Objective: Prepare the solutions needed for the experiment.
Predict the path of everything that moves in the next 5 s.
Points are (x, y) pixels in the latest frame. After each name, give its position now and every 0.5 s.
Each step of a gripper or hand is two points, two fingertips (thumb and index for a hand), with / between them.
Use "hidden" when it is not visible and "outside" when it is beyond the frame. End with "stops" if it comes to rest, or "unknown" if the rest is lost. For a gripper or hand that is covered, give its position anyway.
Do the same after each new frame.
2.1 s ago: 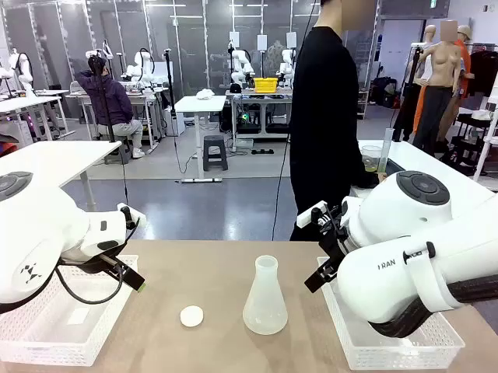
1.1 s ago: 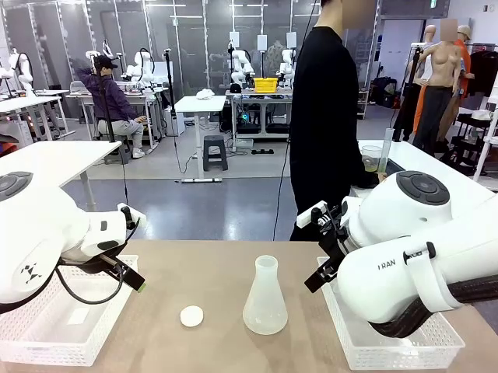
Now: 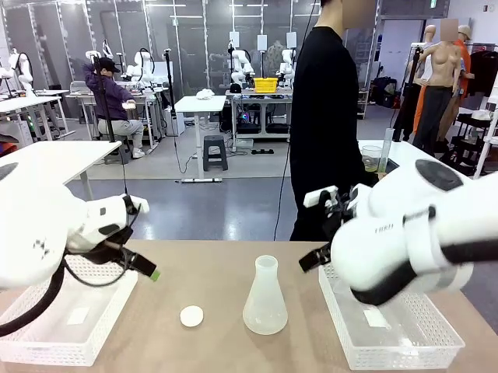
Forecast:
plastic graduated cylinder: (384, 155) (384, 155) (384, 155) (384, 155) (384, 155) (384, 155) (375, 153) (359, 151) (344, 148) (308, 154) (249, 160)
clear plastic beaker with handle: (371, 159) (371, 159) (371, 159) (371, 159) (371, 159) (371, 159) (370, 158) (369, 157) (368, 156) (340, 158) (284, 164)
hand on the left: (384, 173)/(387, 177) outside outside outside (388, 162)/(393, 166) (387, 161)/(392, 164) (376, 158)/(381, 162) (360, 155)/(365, 160) (343, 152)/(349, 158) (311, 157)/(313, 162) (254, 163)/(253, 170)
hand on the right: outside outside outside outside (360, 145)/(361, 152) (363, 145)/(362, 152) (364, 144)/(363, 150) (363, 142)/(365, 148) (361, 141)/(366, 145) (340, 142)/(346, 145) (288, 147)/(295, 151)
robot's left gripper: (155, 278)/(130, 266) (148, 237)/(130, 241) (150, 242)/(130, 245) (155, 227)/(144, 239) (141, 217)/(143, 242) (127, 203)/(138, 233) (128, 213)/(137, 243) stops
robot's right gripper: (332, 259)/(303, 271) (329, 231)/(305, 219) (324, 233)/(300, 223) (322, 232)/(302, 216) (309, 214)/(309, 183) (295, 231)/(296, 200) (300, 228)/(301, 196) (299, 229)/(299, 199) (321, 240)/(305, 228) (351, 257)/(336, 260) (354, 256)/(339, 259)

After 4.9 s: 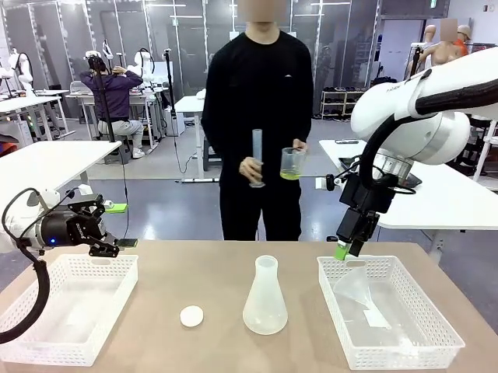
translucent plastic funnel: (359, 292) (359, 292) (359, 292) (359, 292) (359, 292) (359, 292) (359, 292) (359, 292) (358, 291) (359, 285) (353, 260)
plastic graduated cylinder: (257, 159) (226, 164) (217, 175) (221, 190) (213, 199) (196, 203) (186, 209) (185, 210) (189, 211) (207, 210) (215, 211)
clear plastic beaker with handle: (292, 164) (263, 169) (257, 185) (267, 206) (268, 215) (263, 213) (257, 211) (252, 212) (248, 217) (256, 218) (262, 218)
hand on the left: (262, 162)/(261, 169) (232, 167)/(230, 175) (224, 179)/(219, 187) (229, 194)/(223, 205) (223, 204)/(216, 216) (206, 207)/(201, 220) (197, 213)/(192, 225) (196, 214)/(191, 226) (200, 214)/(195, 227) (217, 214)/(213, 226) (224, 216)/(219, 227)
hand on the right: (295, 147)/(302, 151) (268, 151)/(276, 157) (263, 165)/(272, 172) (274, 184)/(283, 194) (275, 192)/(285, 202) (269, 189)/(278, 197) (262, 187)/(272, 194) (257, 188)/(266, 195) (254, 192)/(264, 199) (264, 193)/(273, 200) (271, 194)/(280, 202)
robot's right gripper: (352, 256)/(337, 258) (361, 240)/(360, 258) (342, 247)/(347, 264) (342, 246)/(347, 263) (346, 259)/(354, 275) (353, 272)/(364, 285) (357, 273)/(372, 284) (362, 279)/(372, 286) (363, 283)/(365, 284) (364, 283)/(365, 283) (355, 259)/(355, 259)

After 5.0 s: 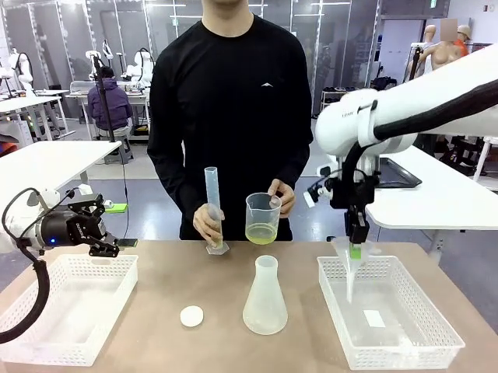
translucent plastic funnel: (353, 260) (359, 218) (363, 211) (362, 212) (357, 212) (316, 203) (282, 201) (271, 204) (265, 208) (263, 210) (264, 217)
robot's right gripper: (355, 259)/(355, 259) (359, 217)/(359, 218) (365, 210)/(365, 212) (364, 211)/(364, 213) (362, 211)/(363, 212) (320, 203)/(320, 204) (293, 205)/(294, 207) (277, 212)/(278, 215) (275, 213)/(276, 215) (272, 213)/(273, 215) (275, 221)/(276, 223)

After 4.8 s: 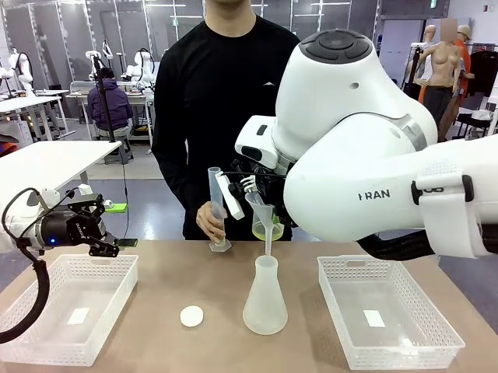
translucent plastic funnel: (265, 214) (263, 221) (263, 230) (264, 238) (263, 245) (262, 251) (264, 252) (266, 252) stops
plastic graduated cylinder: (217, 209) (217, 210) (218, 210) (219, 212) (218, 213) (218, 213) (217, 213) (214, 215) (209, 220) (208, 220) (212, 211)
clear plastic beaker with handle: (269, 217) (269, 217) (270, 219) hidden hidden hidden hidden hidden hidden hidden (287, 205)
hand on the left: (226, 214)/(223, 225) (226, 214)/(223, 226) (227, 215)/(223, 227) (228, 216)/(224, 228) (227, 216)/(223, 229) (226, 217)/(221, 229) (225, 217)/(220, 229) (222, 219)/(216, 230) (217, 223)/(211, 232) (216, 222)/(209, 232) (214, 208)/(210, 222)
robot's right gripper: (274, 218)/(275, 220) (274, 227)/(275, 229) (272, 235)/(273, 238) (274, 245)/(275, 247) (273, 254)/(274, 256) (267, 255)/(270, 261) (265, 250)/(276, 273) (265, 241)/(282, 275) (265, 239)/(282, 275) (265, 238)/(282, 274) (273, 193)/(284, 234)

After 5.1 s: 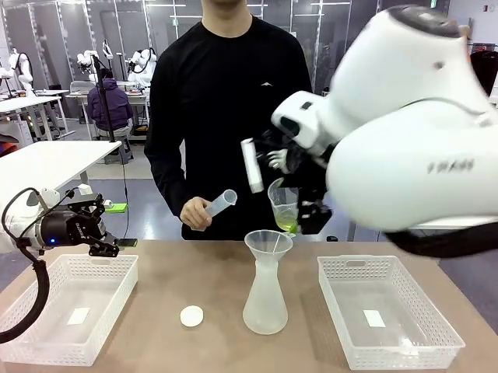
plastic graduated cylinder: (213, 209) (223, 209) (225, 210) (226, 210) (226, 210) (226, 209) (226, 209) (226, 208) (226, 209) (226, 209) (212, 194)
clear plastic beaker with handle: (287, 205) (293, 207) (294, 208) (295, 209) (296, 210) (298, 210) (298, 210) (297, 209) (296, 209) (295, 207) (293, 191)
hand on the left: (213, 204)/(211, 220) (217, 200)/(214, 221) (219, 198)/(214, 220) (219, 197)/(214, 219) (219, 196)/(212, 218) (220, 195)/(212, 217) (220, 194)/(212, 215) (219, 193)/(212, 215) (220, 193)/(212, 216) (220, 194)/(213, 216) (209, 189)/(211, 207)
hand on the right: outside (293, 181)/(303, 184) (289, 182)/(300, 185) (285, 184)/(296, 186) (282, 186)/(294, 187) (280, 187)/(291, 187) (277, 188)/(287, 188) (272, 190)/(280, 188) (268, 191)/(275, 189) (271, 185)/(279, 185) (293, 160)/(302, 165)
robot's right gripper: (282, 189)/(291, 230) (358, 184)/(357, 214) (371, 210)/(362, 225) (371, 209)/(362, 225) (363, 225)/(356, 220) (372, 235)/(373, 208) (367, 236)/(373, 201) stops

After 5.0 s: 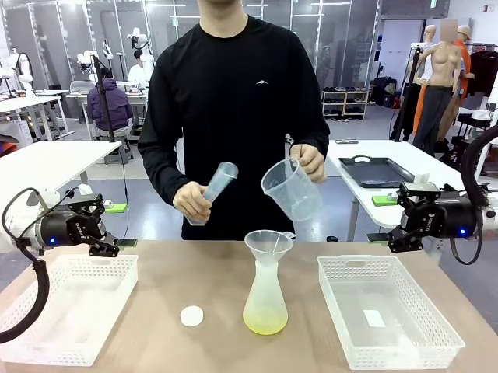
plastic graduated cylinder: (212, 194) (198, 200) (198, 200) (243, 211) (287, 222) (332, 232) (339, 244) (345, 253) stops
clear plastic beaker with handle: (293, 191) (278, 216) (276, 208) (312, 225) (347, 242) (382, 259) (380, 268) (379, 276) stops
hand on the left: (209, 189)/(211, 207) (207, 202)/(200, 210) (205, 204)/(199, 210) (247, 211)/(246, 219) (289, 219)/(293, 227) (331, 227)/(339, 236) (312, 224)/(319, 231) (283, 224)/(287, 230) (210, 240)/(208, 248) (174, 242)/(169, 254) (174, 243)/(168, 255)
hand on the right: (293, 160)/(302, 165) (284, 194)/(293, 200) (280, 186)/(290, 190) (315, 201)/(325, 205) (349, 215)/(360, 219) (384, 229)/(395, 233) (375, 229)/(385, 234) (360, 230)/(368, 236) (315, 235)/(322, 242) (288, 234)/(293, 242) (284, 232)/(290, 241)
robot's right gripper: (366, 237)/(372, 202) (366, 237)/(372, 202) (366, 237)/(372, 202) (366, 238)/(369, 204) (359, 225)/(343, 195) (346, 225)/(318, 198) (345, 224)/(317, 198) (333, 230)/(305, 205) (311, 241)/(281, 218) (307, 245)/(276, 223) (302, 256)/(271, 234)

